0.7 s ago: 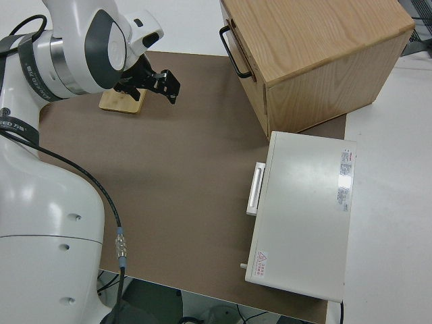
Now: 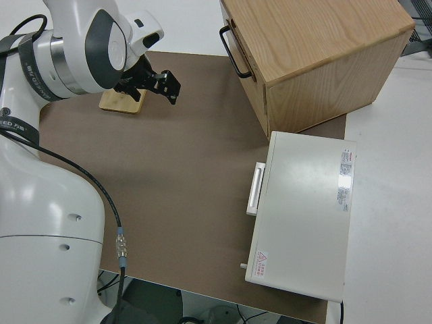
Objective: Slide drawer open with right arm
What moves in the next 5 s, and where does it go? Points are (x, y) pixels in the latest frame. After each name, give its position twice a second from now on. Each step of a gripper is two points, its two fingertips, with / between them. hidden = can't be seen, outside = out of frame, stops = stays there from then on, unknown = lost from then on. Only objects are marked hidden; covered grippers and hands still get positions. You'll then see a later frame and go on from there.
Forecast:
wooden drawer with black handle: (289, 40) (289, 40) (289, 40) (289, 40) (289, 40) (289, 40) (289, 40) (289, 40) (289, 40) (264, 51) (240, 61)
black robot gripper: (174, 103)/(138, 100) (179, 98)/(145, 99) (184, 92)/(152, 98) (188, 74)/(165, 91) (194, 62)/(181, 83) (200, 51)/(197, 74) (207, 40)/(213, 65) (220, 40)/(224, 57) (234, 42)/(236, 51) (209, 52)/(211, 60) (185, 63)/(187, 70)

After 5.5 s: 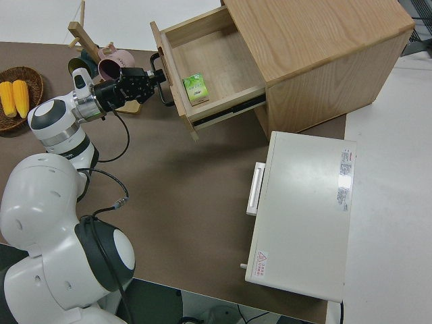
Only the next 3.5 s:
wooden drawer with black handle: (217, 70) (210, 74) (202, 78) stops
small green box: (196, 89) (188, 93) (181, 98) (178, 99) stops
black robot gripper: (163, 73)/(165, 78) (151, 76)/(153, 83) (139, 79)/(142, 88) (131, 79)/(138, 93) (126, 76)/(138, 97) (125, 81)/(124, 98) (125, 86)/(110, 98) (125, 90)/(101, 99)

